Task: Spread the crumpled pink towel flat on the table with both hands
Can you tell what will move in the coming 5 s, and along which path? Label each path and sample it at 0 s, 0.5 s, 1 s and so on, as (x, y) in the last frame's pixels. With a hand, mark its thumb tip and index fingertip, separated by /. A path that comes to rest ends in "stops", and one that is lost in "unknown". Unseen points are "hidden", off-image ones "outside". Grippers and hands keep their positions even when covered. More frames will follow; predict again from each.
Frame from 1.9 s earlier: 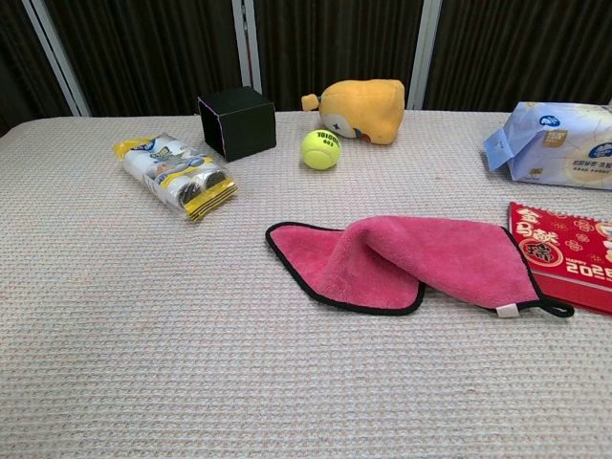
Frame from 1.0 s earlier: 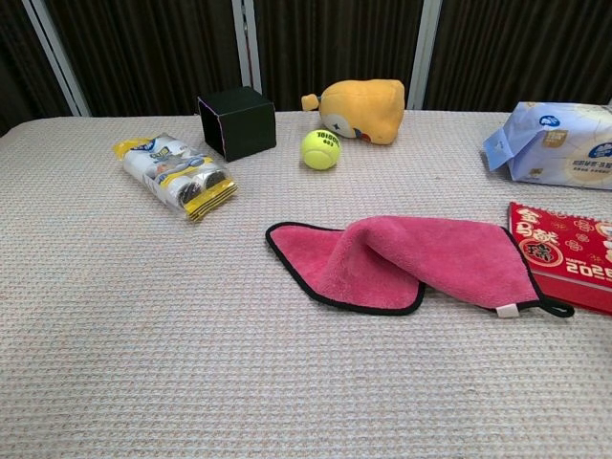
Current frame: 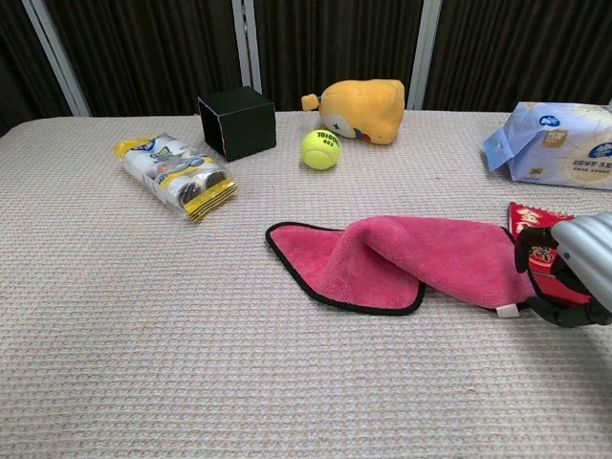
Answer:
pink towel with black trim: (409, 262) (409, 262) (409, 262) (407, 260) (406, 258) (405, 257) (401, 251) (413, 231) (414, 201) (398, 165) (392, 153)
left robot hand: outside outside outside outside outside outside outside outside outside (75, 226)/(80, 94) (120, 222)/(149, 106)
right robot hand: (527, 300)/(521, 271) (531, 316)/(525, 286) (534, 321)/(509, 250) (526, 295)/(509, 244) (523, 271)/(519, 246) (518, 262)/(525, 250) (510, 228)/(515, 212) (509, 142)/(511, 122) (485, 62)/(484, 42) (436, 11)/(433, 2) (425, 1)/(421, 0)

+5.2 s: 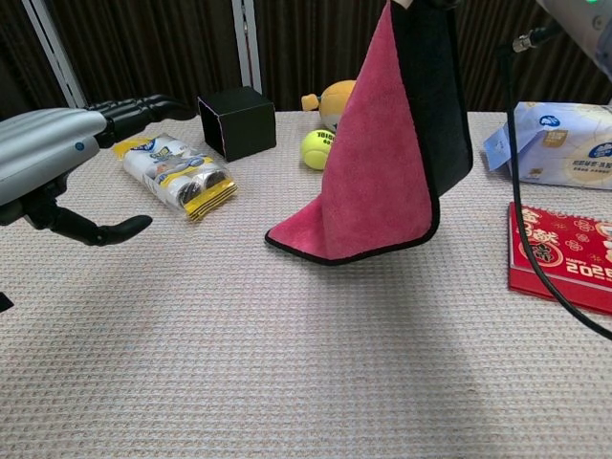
pink towel with black trim: (392, 151) (409, 175) (407, 179) (404, 165) (402, 151) (401, 151) (400, 158) (398, 162) (395, 166) (388, 168) (386, 170)
left robot hand: (150, 220)/(194, 115) (109, 208)/(151, 99) (96, 211)/(134, 104) (100, 226)/(130, 136) (126, 237)/(156, 150) (160, 238)/(214, 167) (191, 238)/(261, 175) (255, 231)/(342, 187) (316, 255)/(405, 228) (358, 253)/(431, 238) (383, 267)/(448, 260)
right robot hand: (427, 0)/(424, 0) (472, 28)/(469, 12) (456, 30)/(456, 18) (451, 6)/(450, 3) outside outside (442, 0)/(441, 0) (434, 1)/(434, 0) (421, 4)/(421, 0) (389, 6)/(389, 0) (388, 6)/(388, 0)

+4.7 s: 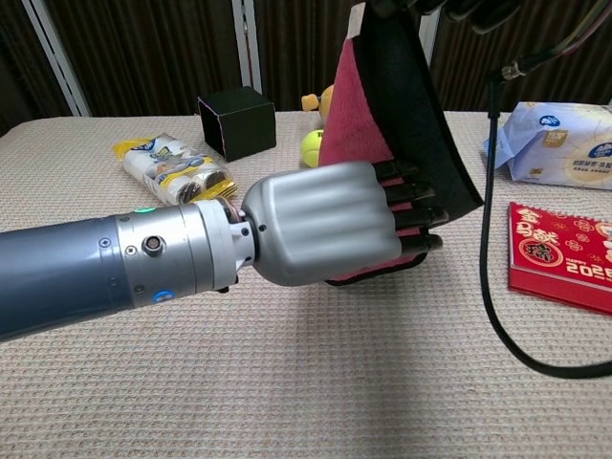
pink towel with black trim: (384, 170) (387, 170) (390, 163) (391, 159) (391, 161) (391, 164) (389, 169) (387, 175) stops
left robot hand: (375, 255)/(441, 243) (388, 275)/(453, 272) (342, 256)/(404, 252) (292, 236)/(359, 220) (247, 205)/(322, 174) (210, 182)/(283, 137) (222, 183)/(281, 111) (256, 195)/(294, 121) (273, 204)/(284, 167) (274, 198)/(282, 169) (276, 182)/(279, 168)
right robot hand: (377, 9)/(377, 0) (396, 5)/(396, 0) (424, 0)/(424, 0) (428, 0)/(428, 0) (425, 3)/(424, 0) (426, 8)/(424, 0) (424, 17)/(424, 6) (421, 29)/(423, 16) (417, 33)/(420, 21) (420, 35)/(422, 22) (424, 35)/(426, 22)

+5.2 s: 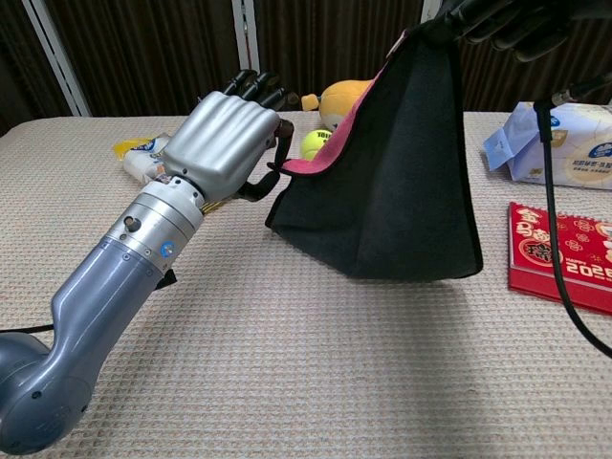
pink towel with black trim: (388, 176) (390, 177) (389, 180) (377, 172) (363, 151) (363, 139) (371, 132) (373, 88) (388, 142) (404, 168) (411, 185)
left robot hand: (276, 174)/(277, 166) (271, 169)/(271, 161) (262, 140)/(263, 129) (245, 99)/(246, 86) (218, 74)/(222, 54) (226, 47)/(230, 26) (251, 29)/(257, 7) (262, 2)/(269, 0) (289, 66)/(295, 49) (283, 136)/(286, 122) (266, 176)/(266, 165)
right robot hand: (426, 34)/(427, 22) (430, 38)/(433, 26) (452, 42)/(456, 29) (465, 44)/(469, 31) (476, 42)/(480, 27) (482, 39)/(489, 24) (483, 16)/(486, 2) outside (499, 35)/(503, 21) (534, 79)/(537, 63) (561, 123)/(566, 107)

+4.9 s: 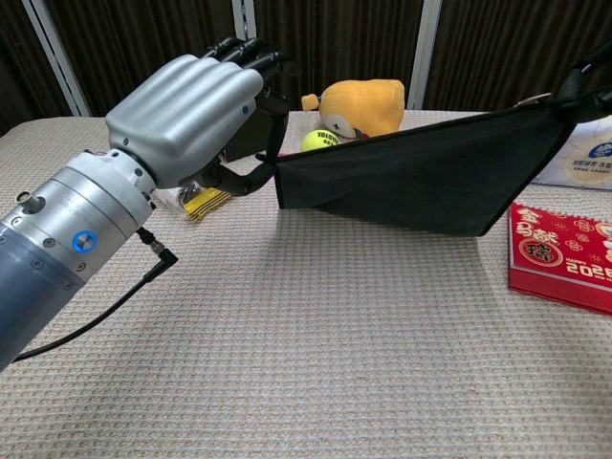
pink towel with black trim: (411, 180) (411, 207) (420, 246) (434, 280) stops
left robot hand: (271, 167)/(271, 157) (250, 209)/(250, 199) (228, 263)/(245, 231) (204, 328)/(260, 251) (198, 314)/(263, 230) (134, 321)/(201, 191) (77, 327)/(163, 187) (150, 275)/(241, 209) (269, 260)/(352, 237) (377, 308)/(448, 291) (404, 351)/(467, 334)
right robot hand: (558, 112)/(564, 96) (570, 167)/(574, 151) (591, 240)/(583, 202) (610, 317)/(600, 251) (610, 306)/(606, 246) outside outside outside outside outside outside

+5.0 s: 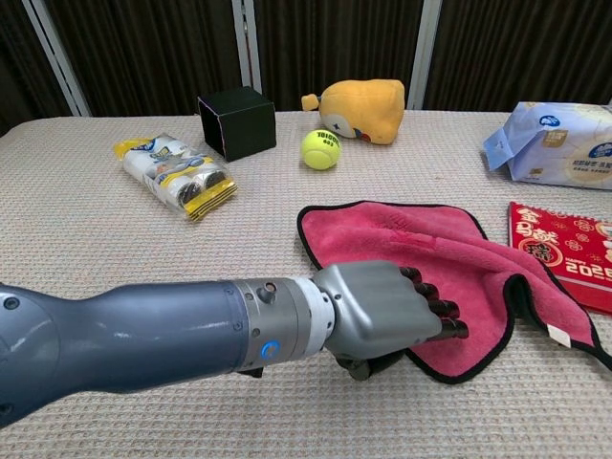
pink towel with black trim: (434, 280) (432, 284) (424, 293) (417, 302) (407, 309) (398, 314) stops
left robot hand: (404, 351)/(467, 334) (381, 381)/(451, 361) (325, 393)/(402, 373) (290, 410)/(372, 390) (251, 423)/(338, 403) (221, 412)/(310, 383) (220, 335)/(302, 279) (183, 302)/(256, 249) (213, 275)/(279, 229) (233, 261)/(289, 233) (220, 257)/(273, 233)

